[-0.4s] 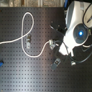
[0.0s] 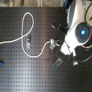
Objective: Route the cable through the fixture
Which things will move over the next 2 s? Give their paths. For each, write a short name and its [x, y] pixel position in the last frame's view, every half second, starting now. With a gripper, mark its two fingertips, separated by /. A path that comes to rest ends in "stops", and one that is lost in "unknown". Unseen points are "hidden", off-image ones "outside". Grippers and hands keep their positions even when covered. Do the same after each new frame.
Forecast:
robot's right gripper: [67, 39]/[68, 38] [74, 36]/[74, 35] [72, 34]/[72, 33] [70, 34]/[70, 34] [67, 35]/[68, 34]

